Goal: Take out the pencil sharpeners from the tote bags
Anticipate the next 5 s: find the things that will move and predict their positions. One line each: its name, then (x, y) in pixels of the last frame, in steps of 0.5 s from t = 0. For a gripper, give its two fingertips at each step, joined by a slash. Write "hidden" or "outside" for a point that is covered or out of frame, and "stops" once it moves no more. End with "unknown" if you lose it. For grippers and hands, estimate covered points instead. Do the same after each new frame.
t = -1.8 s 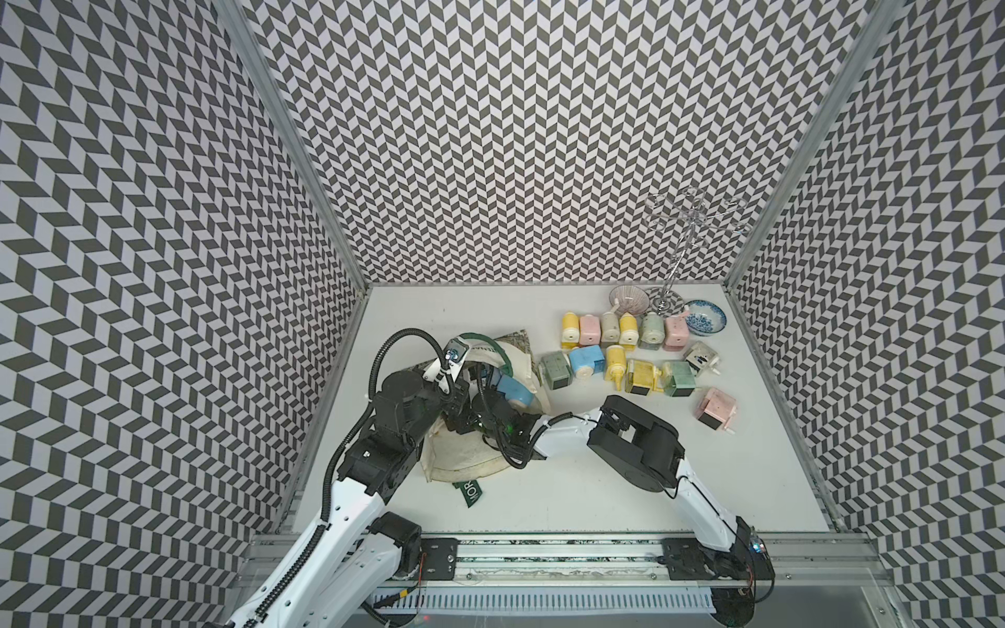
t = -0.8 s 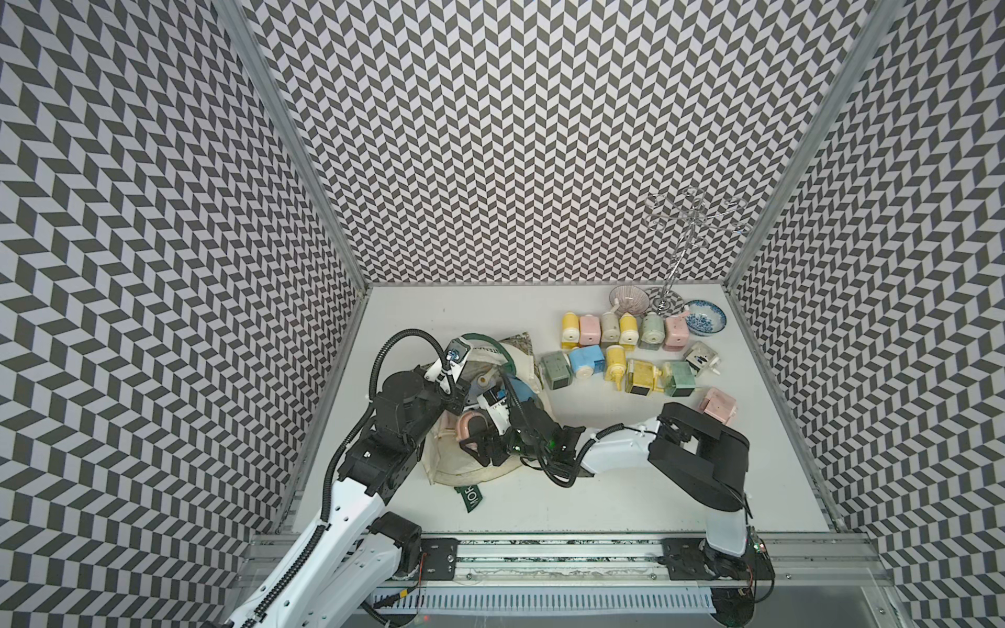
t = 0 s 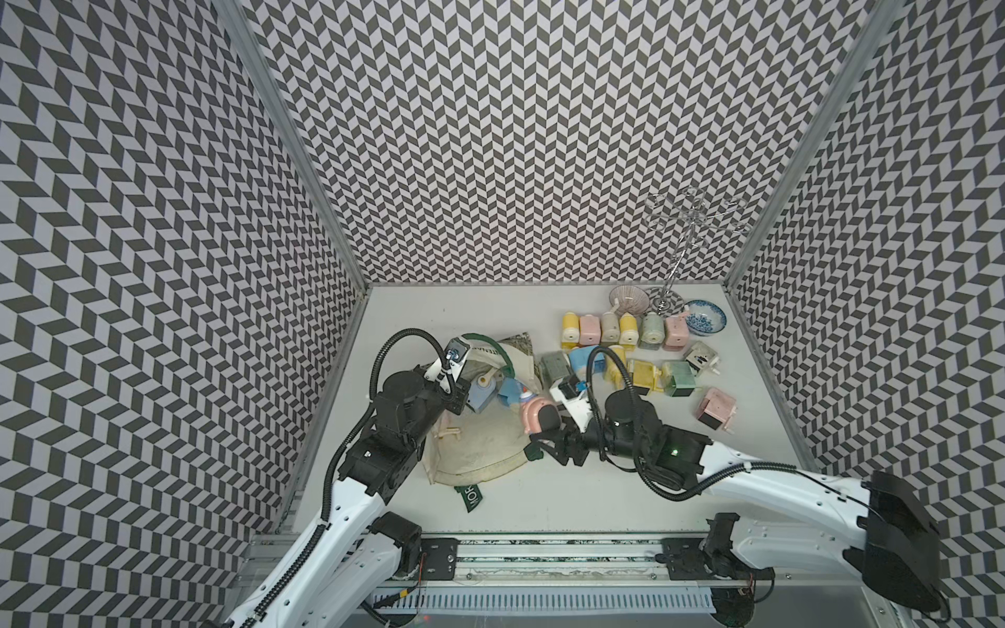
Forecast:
round pink sharpener: (539, 416) (595, 398) (637, 392) (669, 392) hidden hidden hidden (672, 400) stops
right gripper: (529, 438)/(546, 411) (579, 413)/(598, 392) (619, 405)/(637, 385) (653, 408)/(667, 386) (654, 407)/(669, 385) (654, 406)/(671, 384) (647, 403)/(663, 381) (592, 417)/(607, 395) (513, 450)/(530, 426) (460, 469)/(478, 443) (443, 458)/(459, 437)

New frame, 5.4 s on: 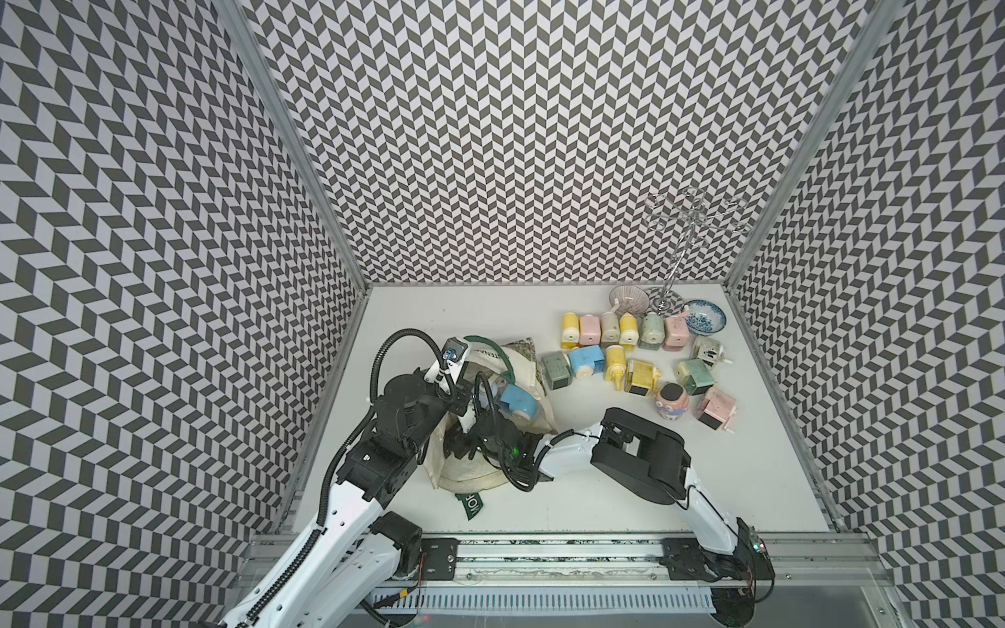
pale pink crank sharpener: hidden hidden hidden (466, 432) (490, 438) (532, 433) (578, 413) (613, 403) (631, 406) (641, 405) (643, 403)
right gripper: (443, 451)/(454, 425) (443, 440)/(452, 416) (441, 433)/(454, 414) (452, 441)/(468, 424) (476, 448)/(495, 431) (517, 441)/(537, 424) (565, 414)/(585, 403) (600, 399)/(622, 392) (617, 400)/(641, 396) (627, 399)/(653, 395) (611, 406)/(637, 397)

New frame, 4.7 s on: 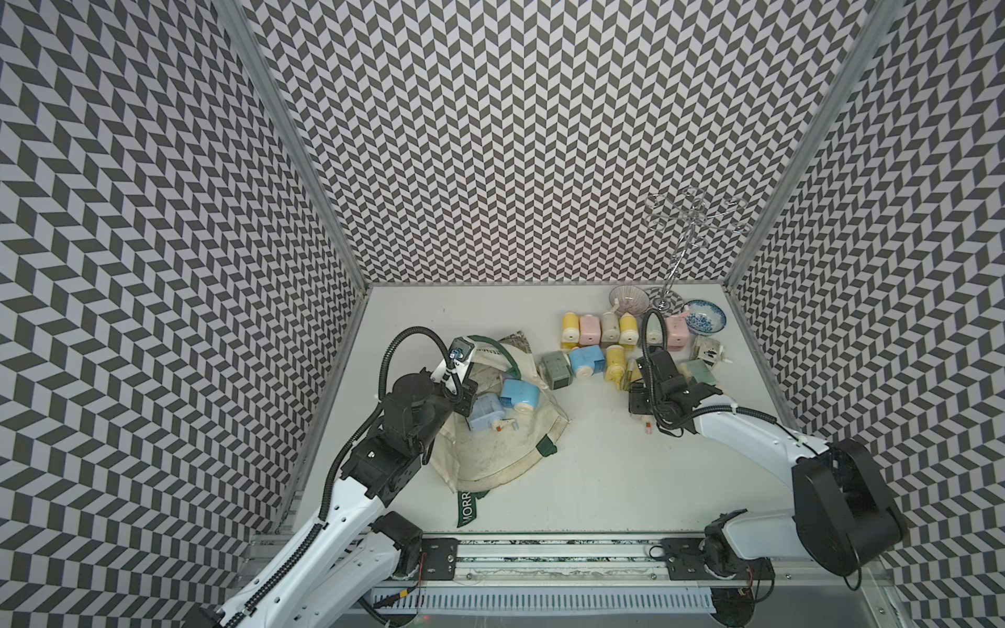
right gripper: (630, 399)/(656, 394) (599, 411)/(624, 399) (568, 423)/(591, 404) (517, 466)/(536, 443) (489, 460)/(506, 440) (474, 441)/(488, 425) (471, 433)/(486, 420) (467, 425)/(484, 414) (461, 425)/(479, 413) (460, 429)/(476, 415) (470, 440)/(488, 425)

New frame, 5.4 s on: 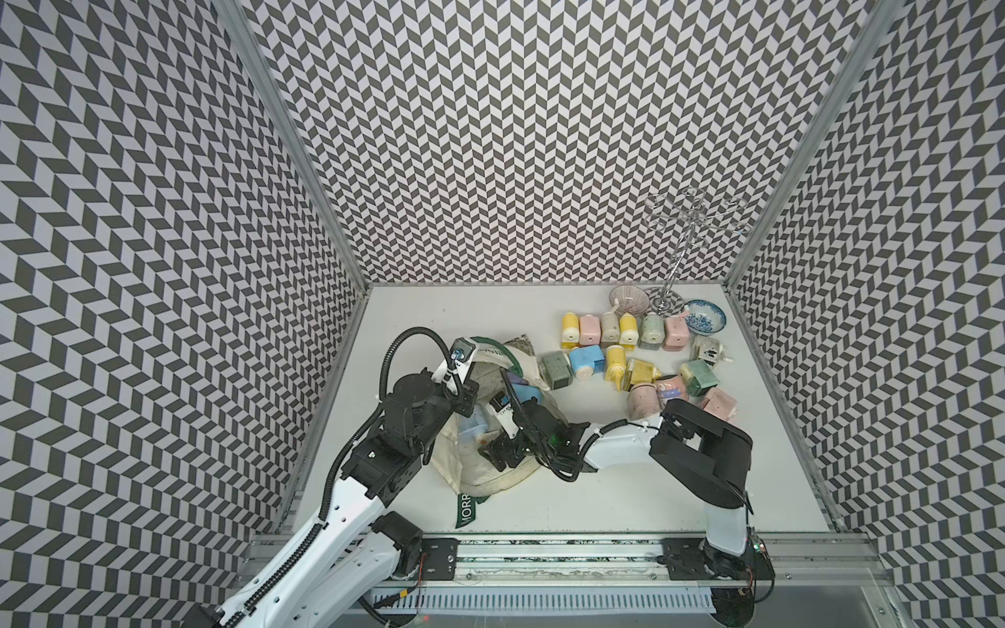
pale blue crank sharpener: (474, 424) (474, 424) (474, 423) (474, 422) (474, 422) (474, 422) (473, 422) (476, 423) (491, 424) (516, 431) (535, 436)
right gripper: (479, 451)/(499, 433) (485, 440)/(501, 429) (490, 434)/(501, 426) (499, 435)/(507, 428) (510, 435)/(518, 429) (500, 433)/(508, 427) (494, 433)/(501, 426) (502, 432)/(507, 426) (515, 432)/(520, 425) (528, 432)/(533, 425) (546, 423)/(551, 417)

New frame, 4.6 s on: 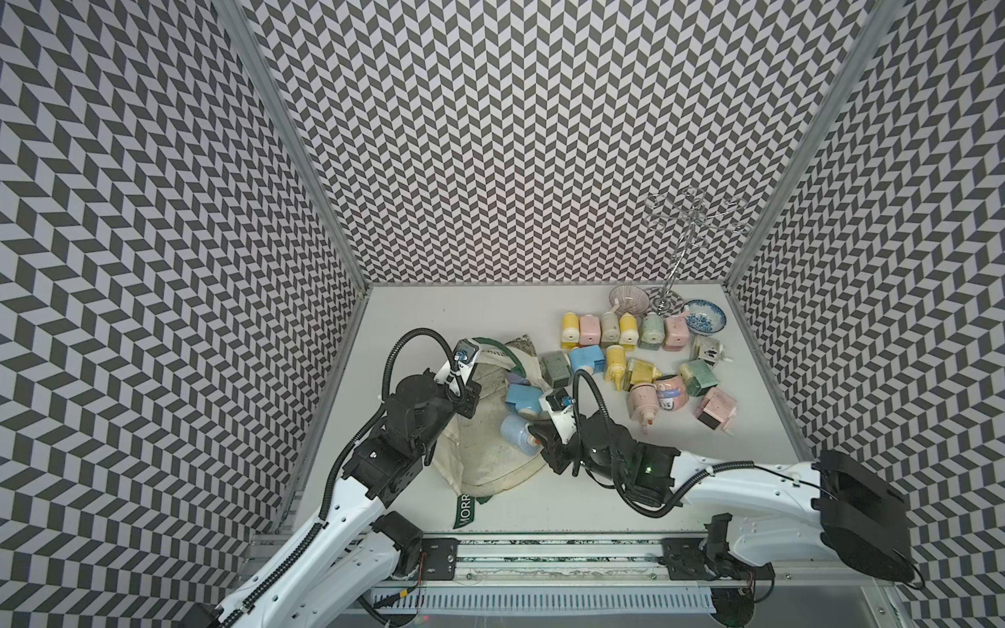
pale blue crank sharpener: (521, 433) (539, 436) (581, 409) (603, 392) stops
bright blue sharpener: (525, 399) (525, 399) (525, 399) (525, 399) (525, 399) (525, 399) (525, 399) (525, 399) (514, 396) (504, 394) (499, 393)
right gripper: (531, 432)/(535, 425) (550, 421)/(554, 414) (590, 394)/(595, 389) (609, 378)/(616, 373) (612, 377)/(620, 370) (601, 383)/(613, 374) (579, 392)/(599, 379) (521, 457)/(540, 432) (508, 439)/(527, 420) (494, 422)/(514, 408) (486, 415)/(507, 403)

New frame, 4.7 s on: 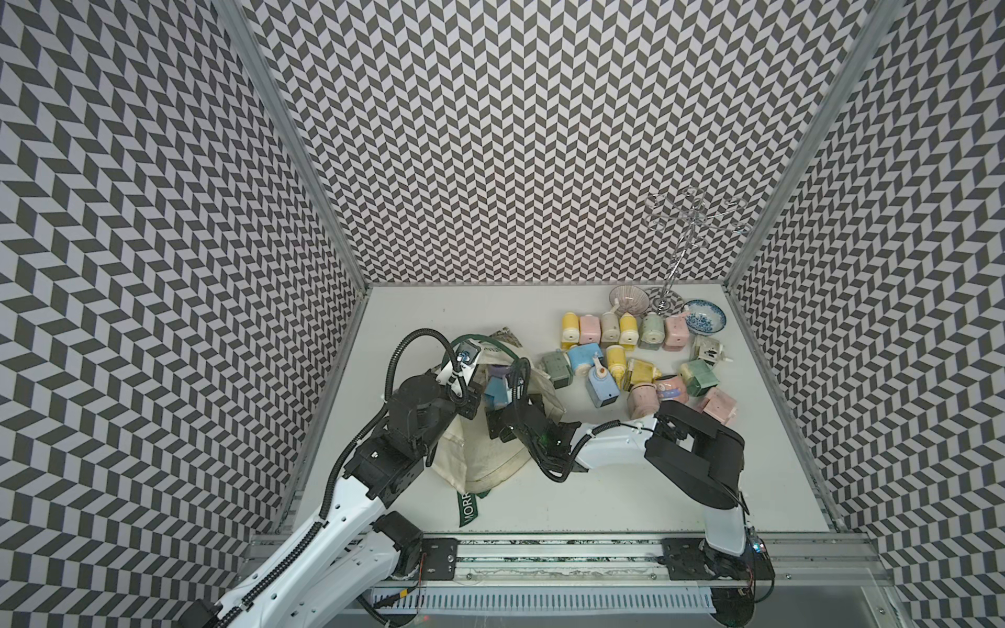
bright blue sharpener: (499, 392) (499, 394) (499, 395) (500, 395) (500, 395) (497, 400) (492, 407) (503, 420) (531, 434) (589, 399) (576, 407)
right gripper: (488, 414)/(509, 403) (485, 416)/(506, 403) (482, 418)/(503, 403) (480, 420)/(502, 404) (484, 420)/(504, 405) (484, 420)/(505, 404) (481, 425)/(502, 409) (493, 441)/(514, 423) (520, 456)/(542, 436) (570, 418)/(597, 403) (562, 422)/(587, 408)

